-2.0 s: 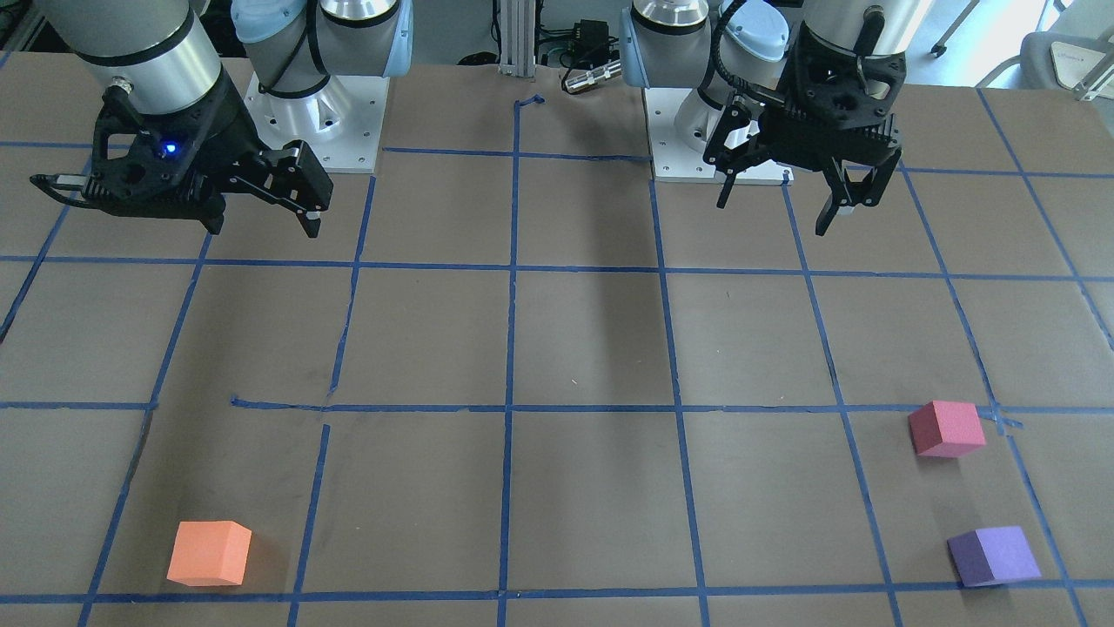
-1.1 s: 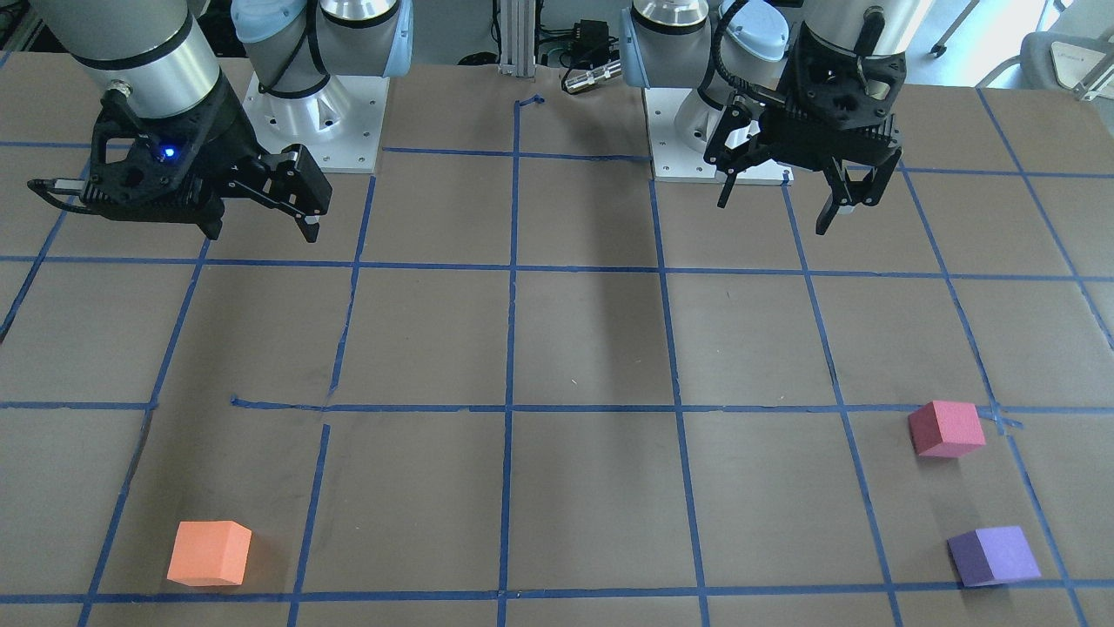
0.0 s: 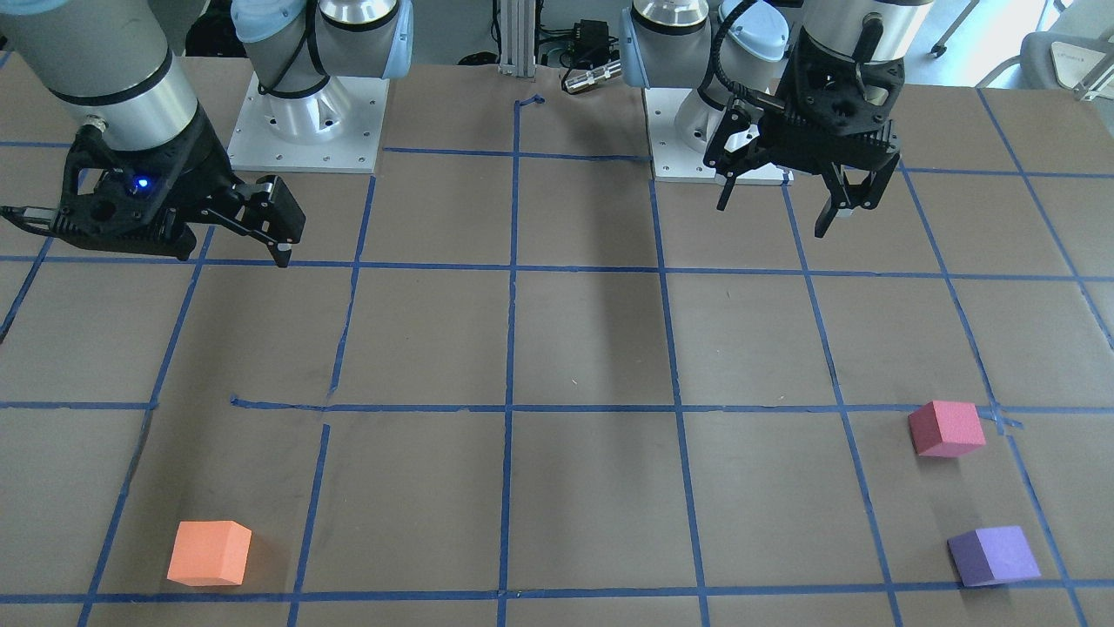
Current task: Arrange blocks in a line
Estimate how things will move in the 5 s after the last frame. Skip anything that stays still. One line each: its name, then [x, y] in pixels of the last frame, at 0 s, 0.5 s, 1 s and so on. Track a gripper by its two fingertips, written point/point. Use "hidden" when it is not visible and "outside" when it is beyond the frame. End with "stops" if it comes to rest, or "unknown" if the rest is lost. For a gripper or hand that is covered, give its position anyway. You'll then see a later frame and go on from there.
orange block: [209, 552] [209, 552] [209, 552] [209, 552] [209, 552] [208, 553] [197, 563] [308, 549] [399, 532] [453, 511] [506, 490]
robot's right gripper: [282, 262]/[191, 255] [252, 346]/[158, 343] [224, 467]/[134, 475] [242, 534]/[160, 543] [240, 553]/[160, 560] [239, 559]/[164, 564] [223, 570]/[174, 572] [293, 567]/[244, 565] [443, 529]/[398, 524] [508, 502]/[465, 501] [538, 487]/[497, 488]

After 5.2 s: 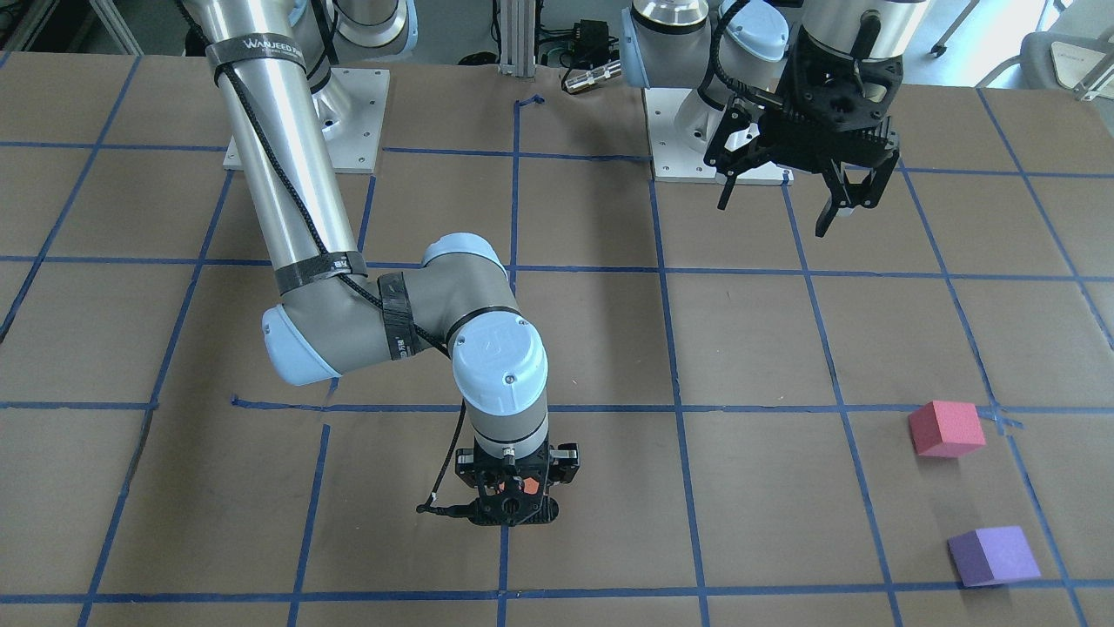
orange block: [526, 482] [530, 478] [535, 473] [540, 468] [540, 468] [540, 468] [540, 468] [540, 468] [540, 468] [540, 468] [588, 481]
robot's left gripper: [814, 232]/[725, 208] [814, 232]/[726, 208] [812, 235]/[725, 211] [812, 241]/[724, 218] [808, 244]/[721, 221] [800, 271]/[716, 250] [690, 356]/[611, 342] [578, 423]/[507, 410] [573, 449]/[504, 441] [580, 453]/[513, 450] [574, 457]/[512, 453]
robot's right gripper: [543, 485]/[502, 486] [554, 479]/[514, 481] [579, 467]/[514, 472] [546, 463]/[471, 462] [408, 413]/[323, 405] [287, 339]/[195, 327] [286, 301]/[197, 287] [291, 284]/[203, 272] [299, 266]/[211, 256] [294, 236]/[203, 227] [289, 218]/[194, 217]

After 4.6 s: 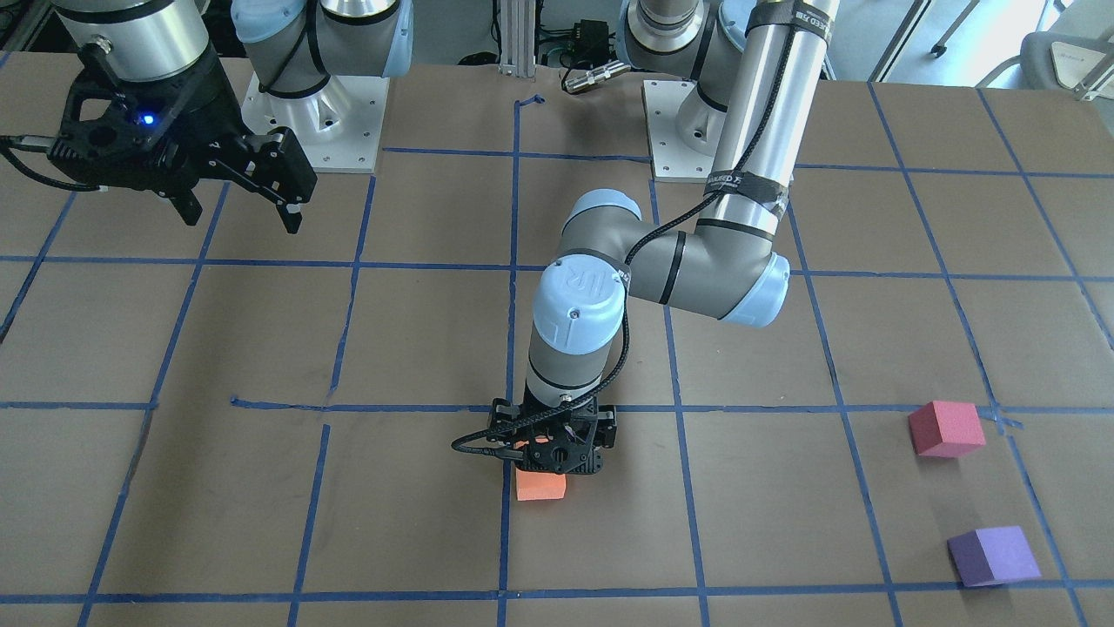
orange block: [540, 468] [606, 485] [672, 502] [757, 510] [888, 496] [980, 488] [1005, 488] [1000, 489] [985, 487] [970, 484] [963, 482]
robot's left gripper: [579, 454]/[512, 451] [564, 460]/[518, 457] [617, 485]/[576, 483] [777, 492]/[736, 493] [947, 476]/[906, 472] [1031, 481]/[991, 475] [1032, 477]/[996, 472] [1005, 481]/[973, 478] [986, 478]/[955, 477] [972, 475]/[942, 473] [989, 477]/[942, 473]

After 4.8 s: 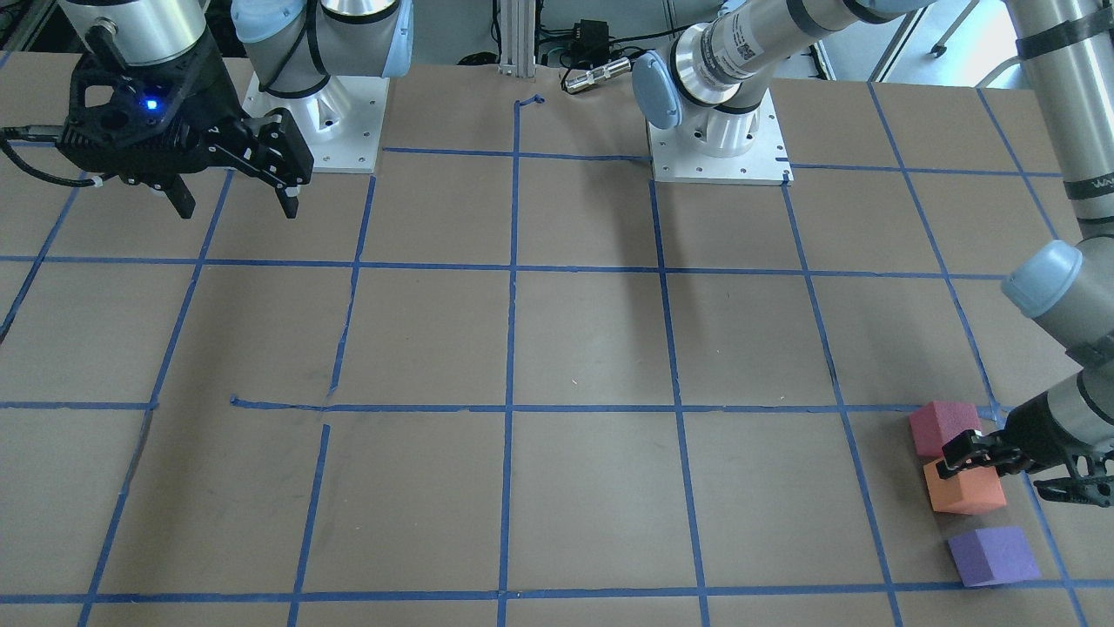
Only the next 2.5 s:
robot's left gripper: [978, 476]/[942, 474] [993, 478]/[932, 468] [895, 435]/[820, 425] [753, 354]/[674, 344] [765, 246]/[680, 237] [770, 230]/[685, 221]

